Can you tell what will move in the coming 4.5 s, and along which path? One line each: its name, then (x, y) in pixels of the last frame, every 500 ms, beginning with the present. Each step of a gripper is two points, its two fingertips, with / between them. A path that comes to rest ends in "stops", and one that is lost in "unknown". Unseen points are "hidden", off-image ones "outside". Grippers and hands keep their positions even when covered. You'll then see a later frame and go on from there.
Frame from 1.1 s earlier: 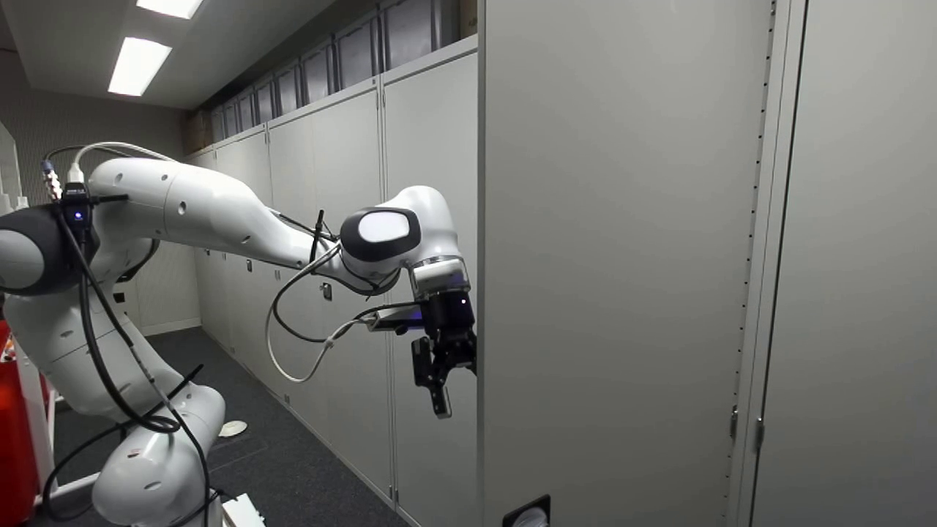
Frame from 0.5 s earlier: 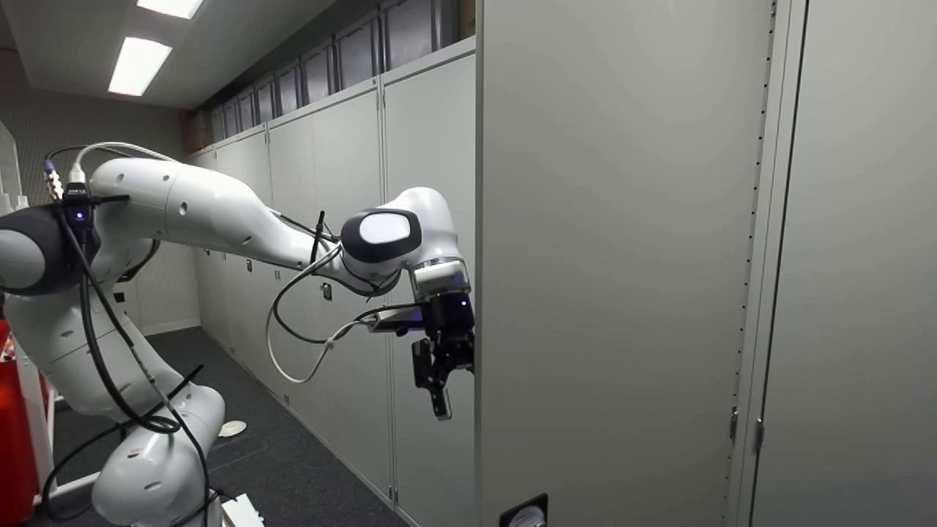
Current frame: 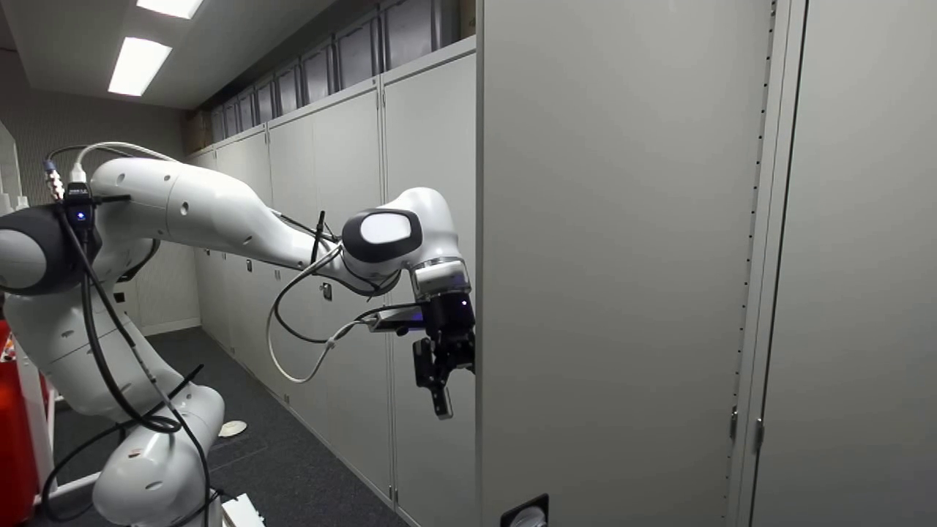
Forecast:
gripper: (450, 419)/(491, 407) (454, 407)/(491, 396) (461, 389)/(489, 381) (470, 370)/(488, 367) (480, 350)/(486, 346) (479, 339)/(476, 329) (473, 330)/(464, 318) (469, 315)/(454, 304) (466, 304)/(446, 294) (463, 304)/(444, 292)

